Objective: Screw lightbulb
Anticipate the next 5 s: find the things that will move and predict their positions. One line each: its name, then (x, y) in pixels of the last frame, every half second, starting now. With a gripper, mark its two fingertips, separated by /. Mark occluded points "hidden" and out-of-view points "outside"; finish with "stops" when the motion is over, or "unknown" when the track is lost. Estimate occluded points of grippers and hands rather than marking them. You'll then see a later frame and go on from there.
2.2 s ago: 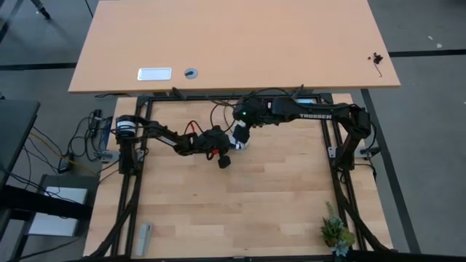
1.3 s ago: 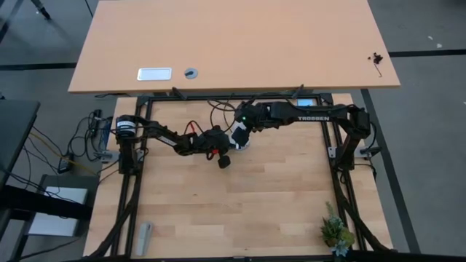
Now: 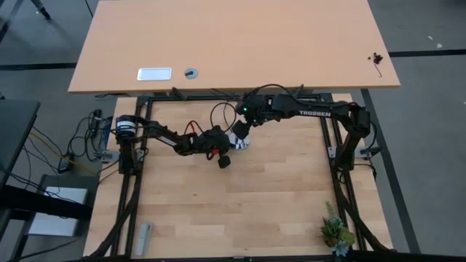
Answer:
robot's right gripper: (237, 127)/(246, 118) (235, 129)/(243, 120) (236, 132)/(244, 123) (239, 134)/(241, 124) (237, 129)/(240, 118) (235, 130)/(243, 120) (237, 133)/(241, 122) (237, 130)/(237, 119) (236, 129)/(243, 118) (237, 131)/(243, 119) (238, 132)/(236, 118)

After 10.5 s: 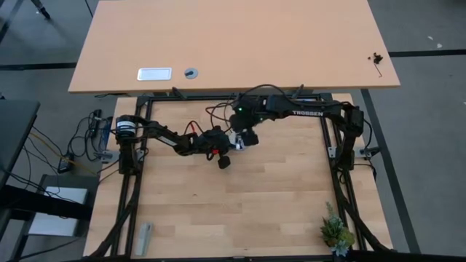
robot's right gripper: (238, 135)/(234, 122) (235, 132)/(240, 120) (236, 133)/(241, 121) (238, 134)/(234, 122) (236, 131)/(241, 118) (238, 132)/(245, 121) (239, 133)/(234, 121) (234, 132)/(236, 117) (232, 132)/(240, 121) (235, 131)/(233, 120) (231, 126)/(233, 115)

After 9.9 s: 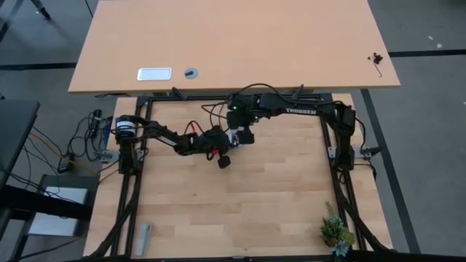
white light bulb: (235, 131) (236, 130) (236, 130) (236, 130) (236, 130) (236, 130) (236, 130) (236, 130) (236, 130) (239, 127) (248, 119)
robot's right gripper: (237, 134)/(235, 120) (232, 128)/(236, 114) (234, 132)/(240, 120) (234, 133)/(235, 120) (231, 133)/(234, 119) (232, 128)/(238, 117) (234, 131)/(238, 120) (236, 131)/(234, 119) (235, 131)/(235, 117) (240, 129)/(240, 115) (249, 142)/(249, 136)

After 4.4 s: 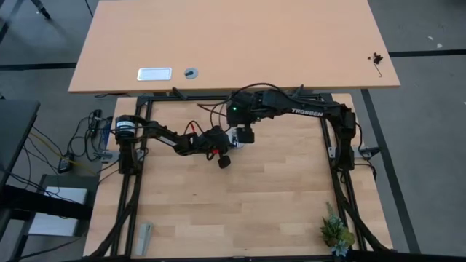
white light bulb: (237, 129) (246, 120) (256, 112) (255, 111) (253, 110) (251, 108) (243, 105) (242, 105) (246, 106) (249, 107) (250, 108)
robot's left gripper: (234, 147)/(234, 147) (234, 147)/(235, 147) (235, 148)/(235, 148) (235, 148)/(235, 148) (238, 147)/(238, 147) (239, 142)/(239, 142) (234, 144)/(234, 144) (229, 143)/(229, 143) (221, 142)/(221, 142) (216, 142)/(216, 142) (204, 141)/(204, 141)
robot's right gripper: (236, 130)/(236, 116) (248, 139)/(249, 131) (256, 146)/(256, 145) (250, 139)/(250, 139) (255, 138)/(255, 138) (261, 139)/(261, 139) (267, 140)/(267, 140) (276, 142)/(276, 142) (286, 144)/(286, 144) (291, 147)/(291, 147) (291, 148)/(291, 148)

